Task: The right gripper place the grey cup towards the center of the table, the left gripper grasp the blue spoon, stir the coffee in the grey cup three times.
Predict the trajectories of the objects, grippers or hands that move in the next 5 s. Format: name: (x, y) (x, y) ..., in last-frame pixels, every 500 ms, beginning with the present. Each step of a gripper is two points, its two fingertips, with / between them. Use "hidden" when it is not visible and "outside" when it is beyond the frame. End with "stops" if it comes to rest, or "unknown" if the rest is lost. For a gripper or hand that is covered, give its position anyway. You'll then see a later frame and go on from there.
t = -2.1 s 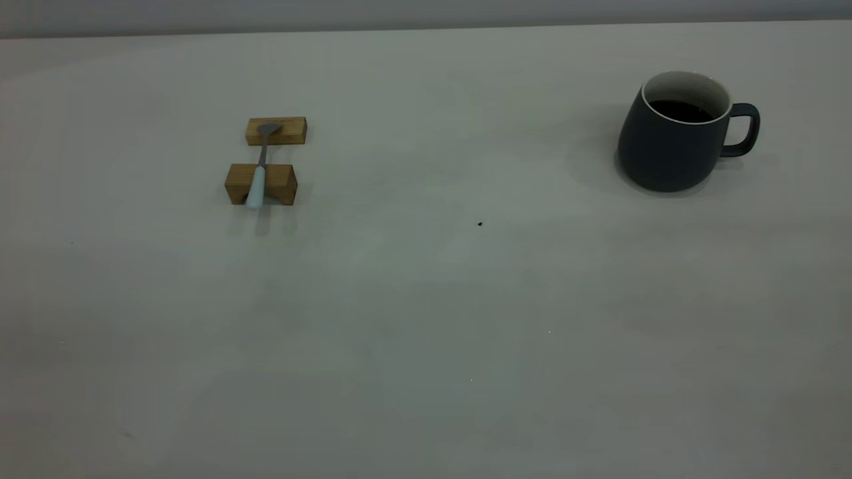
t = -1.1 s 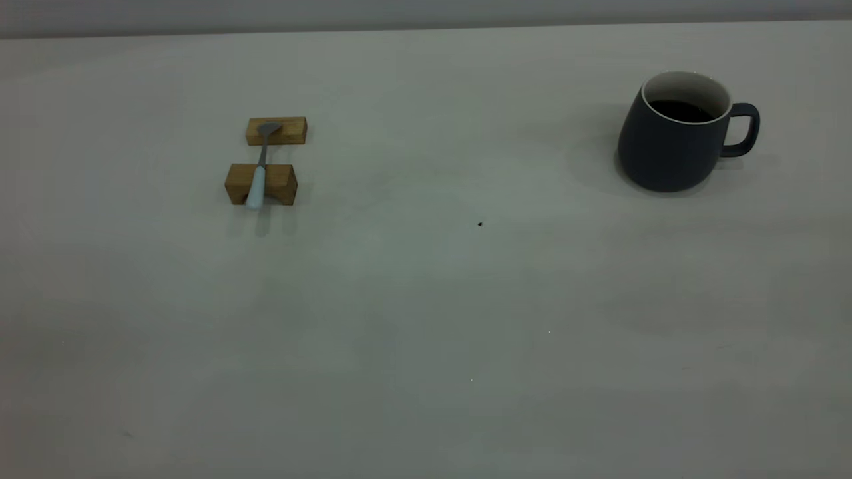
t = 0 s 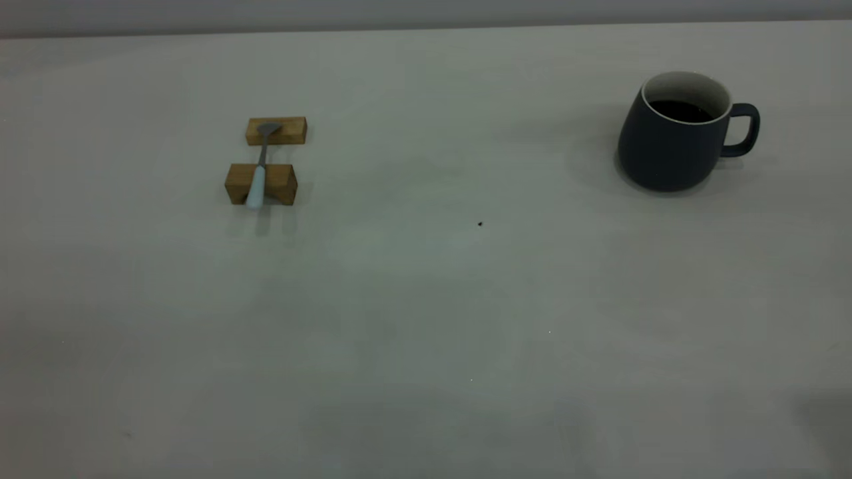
dark grey cup: (682, 132) (682, 132) (682, 132) (682, 132) (682, 132) (680, 133) (644, 144) (529, 166) (489, 165) stops
robot's right gripper: outside outside (809, 132)/(828, 83) (788, 133)/(793, 84) (754, 149)/(752, 100) (742, 149)/(743, 109) (707, 163)/(711, 151) (574, 188)/(578, 175) (535, 182)/(541, 170) (525, 187)/(542, 155) (571, 88)/(604, 34)

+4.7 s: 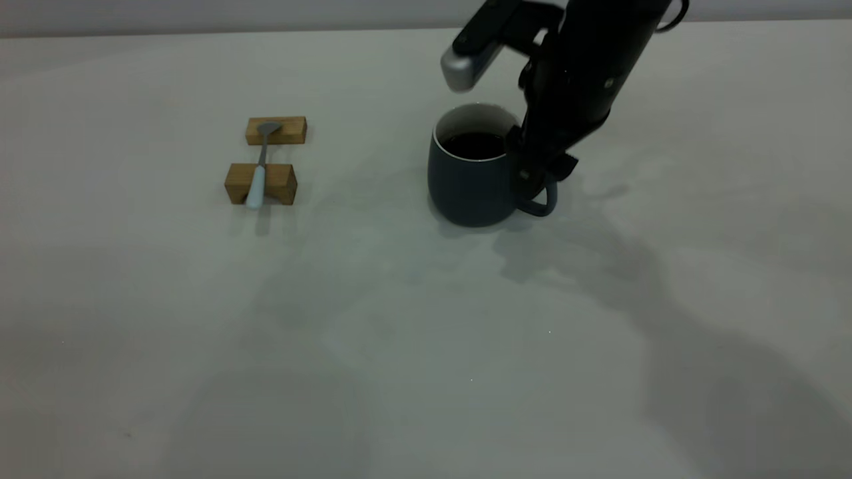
robot's left gripper: outside outside outside outside outside outside outside outside outside outside (46, 79)/(114, 62)
robot's right gripper: (523, 190)/(550, 144) outside outside outside outside outside outside outside stops

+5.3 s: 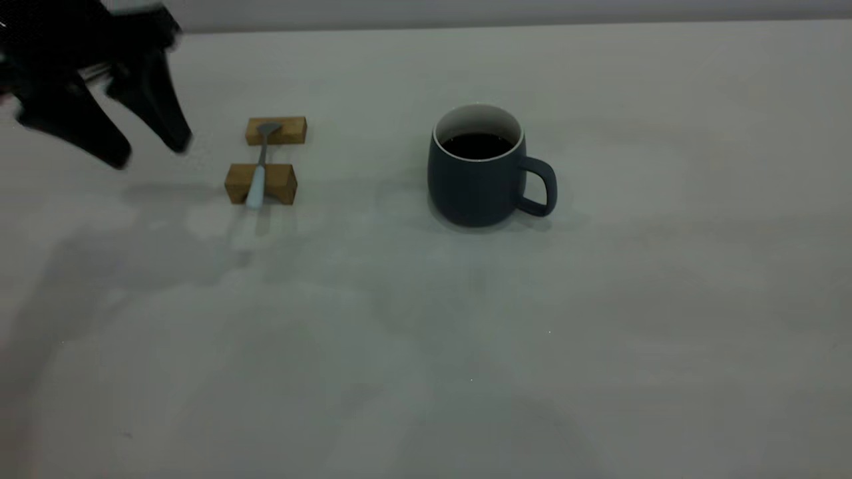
blue-handled spoon: (262, 166) (262, 166) (260, 139) (258, 109) (257, 93) hidden (485, 9) (502, 28) (495, 69) (495, 114) (508, 121)
robot's left gripper: (125, 158)/(187, 143) (218, 196)/(271, 187) (250, 212)/(298, 207) (243, 192)/(256, 192) (307, 24)/(319, 18) outside outside outside (543, 19)/(545, 11) (536, 82)/(540, 71) (556, 98)/(561, 88)

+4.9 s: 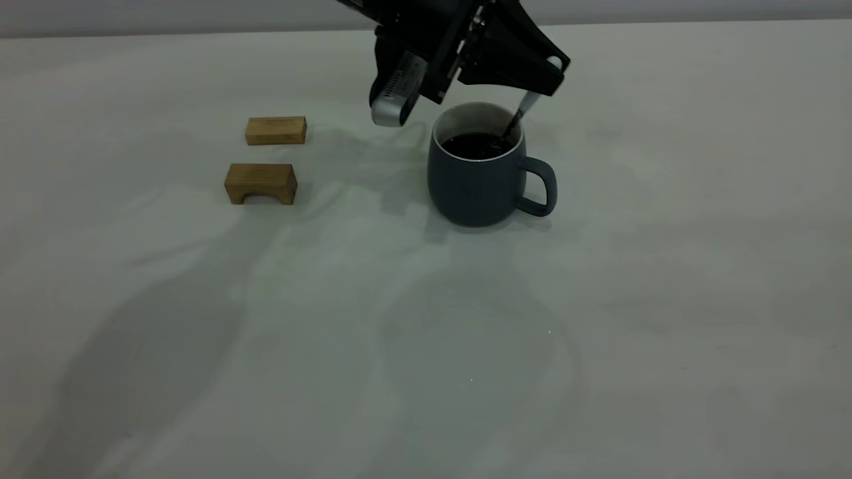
blue-handled spoon: (513, 122) (493, 119) (481, 127) (469, 135) (457, 144) (455, 144) (453, 144) (451, 144) (492, 138) (491, 154) (491, 154)
robot's left gripper: (560, 90)/(564, 79) (542, 95)/(547, 85) (510, 100)/(516, 91) (532, 93)/(537, 83) (490, 118)/(497, 108) (502, 113)/(508, 103) (505, 91)/(511, 81) (482, 117)/(488, 107) (447, 130)/(474, 96) outside outside

